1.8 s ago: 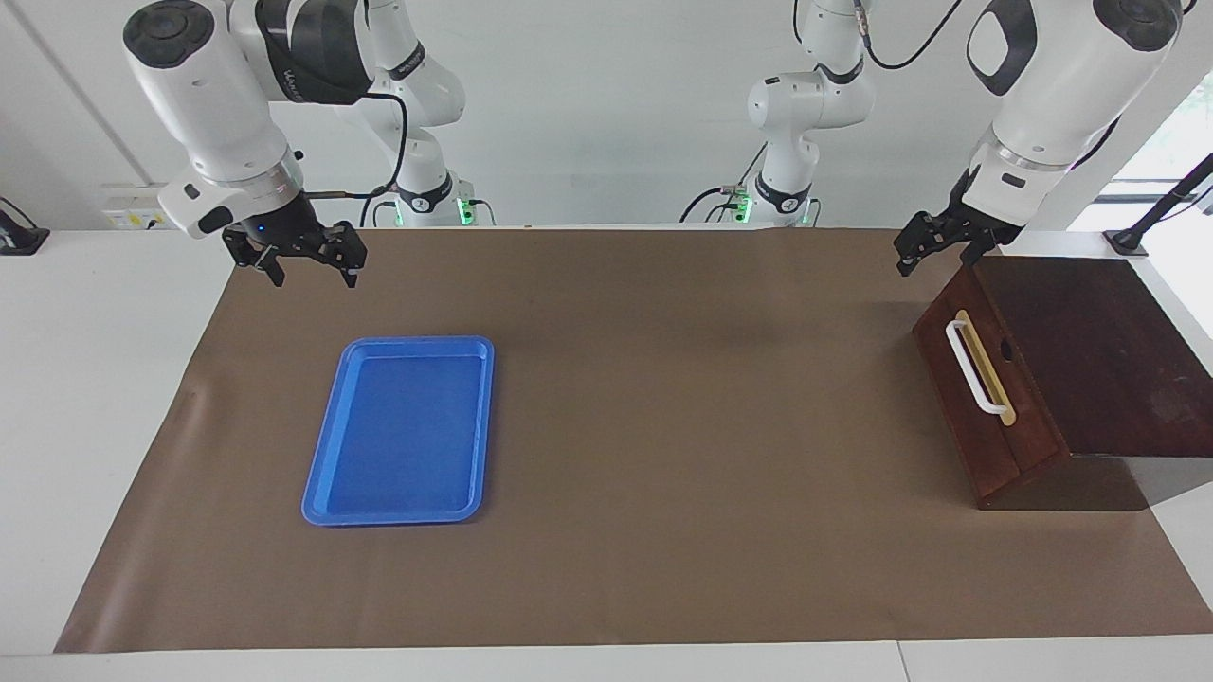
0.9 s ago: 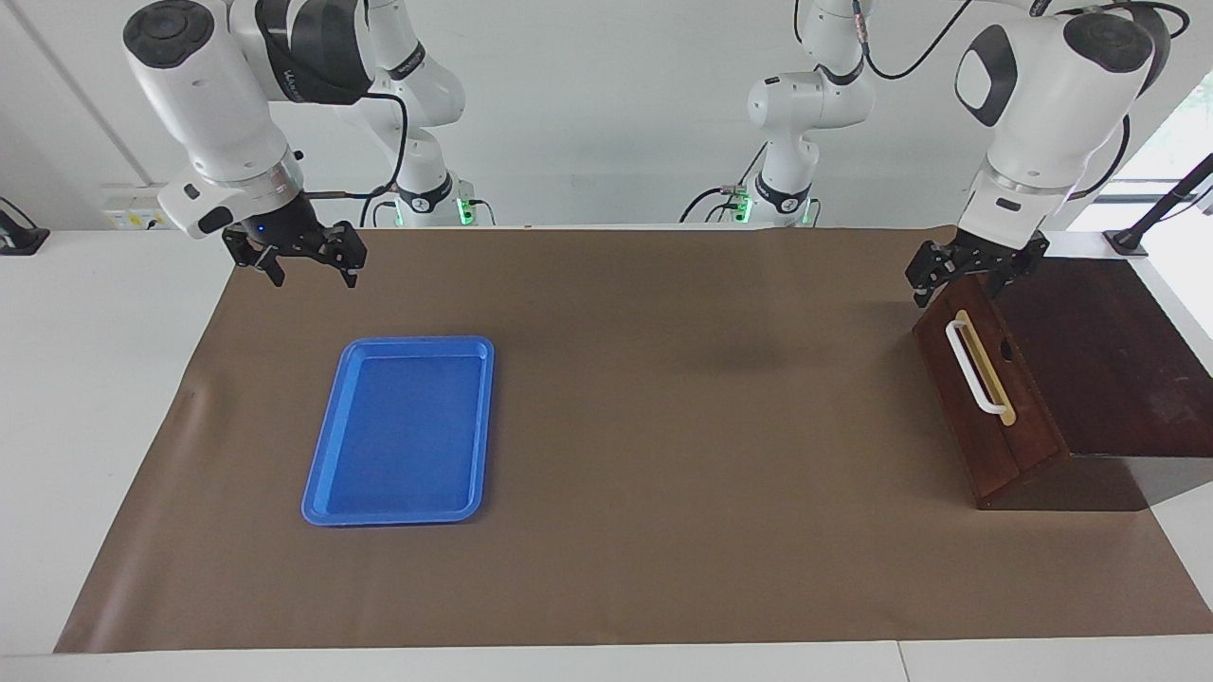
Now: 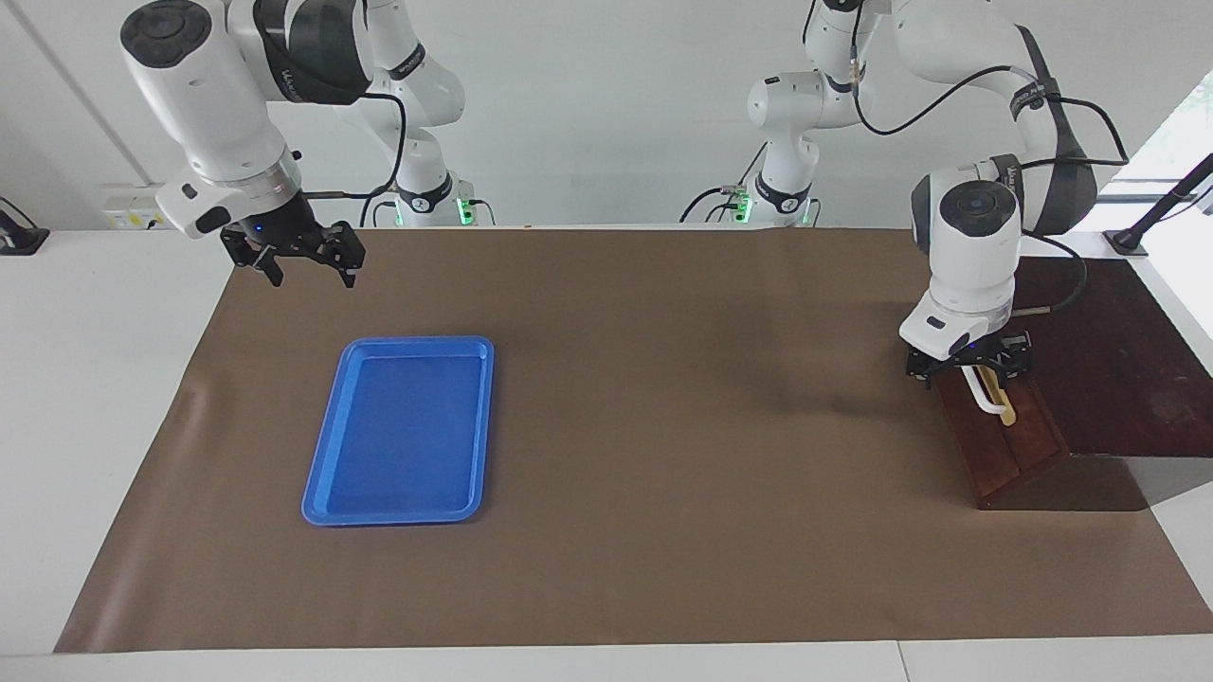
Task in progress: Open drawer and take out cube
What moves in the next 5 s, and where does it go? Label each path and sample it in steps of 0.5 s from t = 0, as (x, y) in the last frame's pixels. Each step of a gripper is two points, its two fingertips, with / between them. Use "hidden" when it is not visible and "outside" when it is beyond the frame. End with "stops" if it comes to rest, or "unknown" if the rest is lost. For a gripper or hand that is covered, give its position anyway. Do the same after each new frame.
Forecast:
yellow cube: hidden hidden (1008, 350) (967, 347) (927, 347) stops
wooden drawer with white handle: (1063, 371) (1063, 371) (1045, 371) (996, 371) (955, 371) stops
robot's left gripper: (933, 385)/(1001, 382) (925, 384)/(990, 383) (905, 390)/(967, 384) (851, 399)/(908, 387) (811, 397)/(866, 386) (819, 393)/(874, 379) (853, 376)/(903, 350) (960, 364)/(956, 315) (951, 359)/(926, 311) (960, 360)/(927, 316) (946, 359)/(917, 320)
robot's right gripper: (281, 282)/(349, 283) (274, 283)/(342, 286) (222, 294)/(292, 298) (241, 297)/(302, 312) (369, 303)/(399, 339) (459, 340)/(471, 388) (522, 356)/(523, 409) (561, 353)/(560, 407) (581, 351)/(589, 401) stops

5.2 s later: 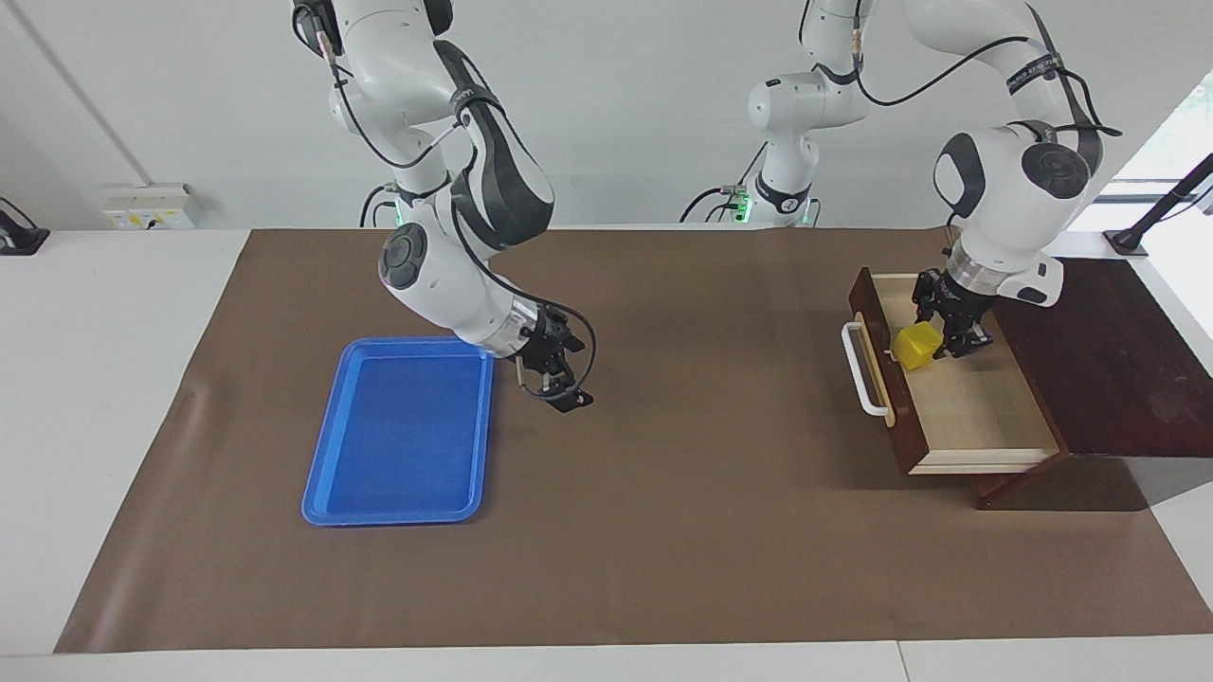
yellow cube: (917, 345) (935, 341) (863, 341) (734, 345) (702, 352) stops
robot's left gripper: (942, 356)/(921, 328) (963, 353)/(942, 326) (887, 355)/(870, 325) (752, 359)/(741, 330) (723, 366)/(714, 338) (722, 369)/(712, 340) (719, 368)/(710, 340) (718, 369)/(709, 341) (716, 368)/(707, 340) (715, 369)/(707, 341) (729, 376)/(715, 331)
robot's right gripper: (580, 352)/(588, 401) (578, 353)/(586, 403) (578, 354)/(585, 403) (576, 355)/(583, 404) (592, 346)/(604, 393) (635, 323)/(653, 366) (655, 330)/(673, 373) (668, 343)/(683, 388) (685, 335)/(702, 379) (689, 346)/(700, 374) (688, 353)/(697, 380)

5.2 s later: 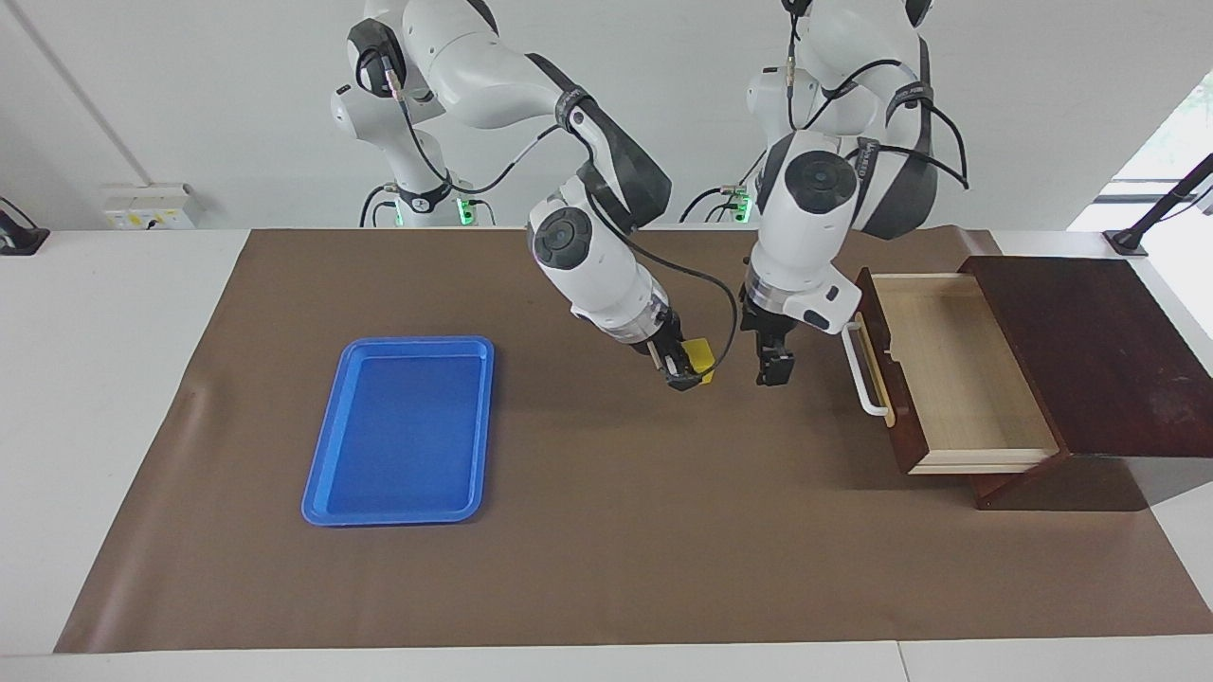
yellow cube: (696, 360) (650, 385) (517, 419) (438, 431) (416, 421) stops
wooden drawer with white handle: (955, 371) (955, 371) (964, 372) (1003, 373) (1045, 373) (1063, 373) stops
robot's left gripper: (763, 380)/(747, 331) (870, 397)/(844, 346) (888, 396)/(867, 346) (935, 398)/(912, 348) (1008, 397)/(982, 349) (1002, 396)/(980, 347) (962, 345)/(971, 300) (916, 306)/(956, 276) (899, 295)/(948, 274) (893, 280)/(948, 265) (887, 272)/(944, 262)
robot's right gripper: (687, 354)/(697, 382) (644, 379)/(651, 408) (508, 413)/(509, 445) (438, 426)/(434, 456) (412, 410)/(408, 438) (417, 406)/(412, 434) (415, 392)/(408, 438) (402, 315)/(416, 355) (360, 243)/(407, 266) (319, 237)/(384, 240) (298, 247)/(363, 247)

